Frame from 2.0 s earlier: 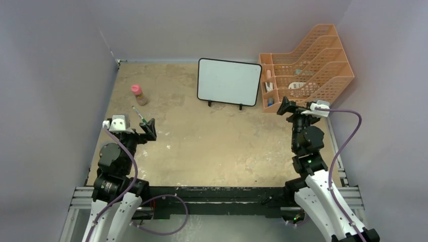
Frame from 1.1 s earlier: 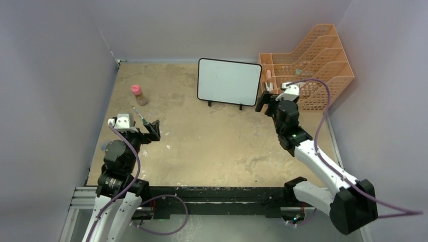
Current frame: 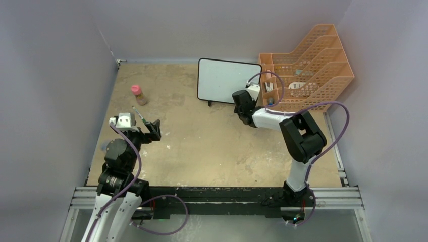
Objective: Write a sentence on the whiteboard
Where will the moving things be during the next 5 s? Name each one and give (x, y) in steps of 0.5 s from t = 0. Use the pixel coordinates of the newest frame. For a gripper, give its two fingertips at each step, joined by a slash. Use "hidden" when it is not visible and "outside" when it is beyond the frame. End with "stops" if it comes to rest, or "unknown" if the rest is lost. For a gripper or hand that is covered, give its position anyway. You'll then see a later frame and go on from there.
small whiteboard with black frame: (229, 82) (229, 82) (232, 84) (221, 101) (211, 114) (211, 118) stops
robot's right gripper: (240, 107)/(247, 109) (238, 106)/(242, 107) (240, 109)/(242, 110) (234, 125)/(236, 124) (228, 136)/(230, 135) (229, 139)/(231, 139) (230, 137)/(235, 136) (232, 134)/(239, 134) (230, 131)/(239, 131) (228, 128)/(243, 127) (234, 123)/(254, 122)

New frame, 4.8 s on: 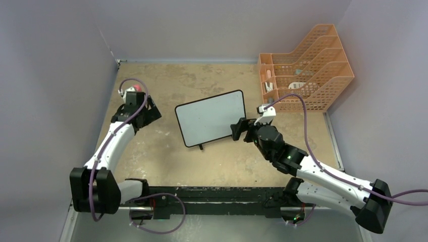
white marker pen: hidden hidden hidden hidden hidden (139, 131) hidden hidden hidden (140, 107) (152, 96)
green marker cap: hidden (145, 122) (145, 122) (145, 124) (144, 133) (144, 138) (144, 138) (144, 138) (143, 138) hidden hidden
robot's left gripper: (138, 125)/(156, 116) (137, 125)/(150, 119) (141, 123)/(148, 120) (143, 121)/(145, 120) (143, 135)/(145, 134) (143, 138)/(147, 136) (139, 139)/(144, 136) (142, 139)/(145, 138) (142, 140)/(143, 139) (141, 128)/(143, 127) (155, 111)/(156, 111)
robot's right gripper: (232, 125)/(250, 123) (242, 119)/(262, 120) (242, 119)/(262, 120) (242, 119)/(263, 120) (243, 119)/(263, 120) (243, 119)/(263, 120) (243, 119)/(263, 120) (243, 119)/(264, 120) (243, 119)/(264, 120) (235, 117)/(255, 114) (217, 118)/(236, 112)

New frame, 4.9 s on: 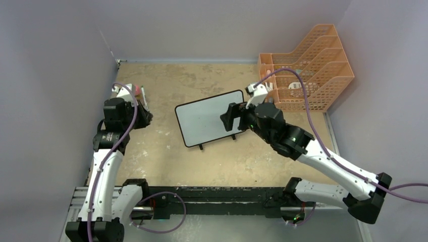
white marker pen: (144, 98) (170, 89) (197, 89) (216, 95) (220, 98) (220, 99) (220, 100) (220, 101) (221, 101) (224, 97) (229, 92)
robot's left gripper: (150, 115)/(151, 115) (170, 100)/(172, 101) (186, 96)/(187, 98) (200, 103)/(201, 105) (203, 102)/(204, 104) (206, 104)/(206, 106) (206, 104)/(206, 106) (205, 103)/(206, 106) (204, 99)/(204, 102) (192, 100)/(192, 102) (186, 105)/(187, 106)
robot's right gripper: (221, 116)/(241, 110) (216, 114)/(234, 109) (214, 95)/(230, 90) (212, 98)/(224, 93) (215, 99)/(221, 96) (217, 99)/(220, 98) (217, 102)/(219, 101) (218, 102)/(220, 102) (220, 100)/(221, 100) (228, 95)/(229, 94) (230, 93)/(232, 92)

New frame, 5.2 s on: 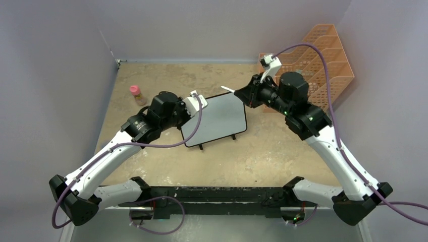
white marker pen: (235, 92) (248, 87) (256, 85) (256, 87) (256, 87) (255, 88) (252, 83) (246, 85) (242, 86) (239, 86) (233, 92)
robot's left gripper: (189, 112)/(190, 114) (210, 143)/(210, 145) (217, 164)/(218, 166) (218, 167)/(220, 171) (217, 160)/(222, 169) (207, 129)/(216, 138) (176, 109)/(187, 114) (167, 112)/(173, 112) (175, 112)/(177, 113) (181, 115)/(182, 115) (191, 113)/(191, 114)
robot's right gripper: (236, 91)/(238, 91) (251, 88)/(253, 87) (259, 86)/(261, 86) (259, 88)/(260, 88) (259, 89)/(260, 89) (257, 89)/(259, 89) (255, 84)/(256, 84) (247, 86)/(249, 86) (244, 87)/(246, 87) (241, 87)/(243, 86) (240, 88)/(242, 87)

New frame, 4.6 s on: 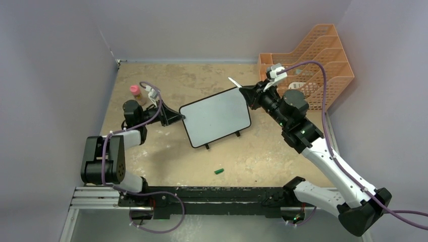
white marker pen: (239, 86) (230, 94) (223, 102) (220, 109) (210, 121) (204, 120) (200, 120) (199, 120) hidden hidden hidden
robot's right gripper: (241, 87)/(243, 86) (240, 88)/(241, 87) (225, 103)/(226, 102) (220, 111)/(222, 110) (209, 121)/(211, 120) (203, 119)/(205, 119) (198, 118)/(200, 118) (198, 120)/(200, 119) stops

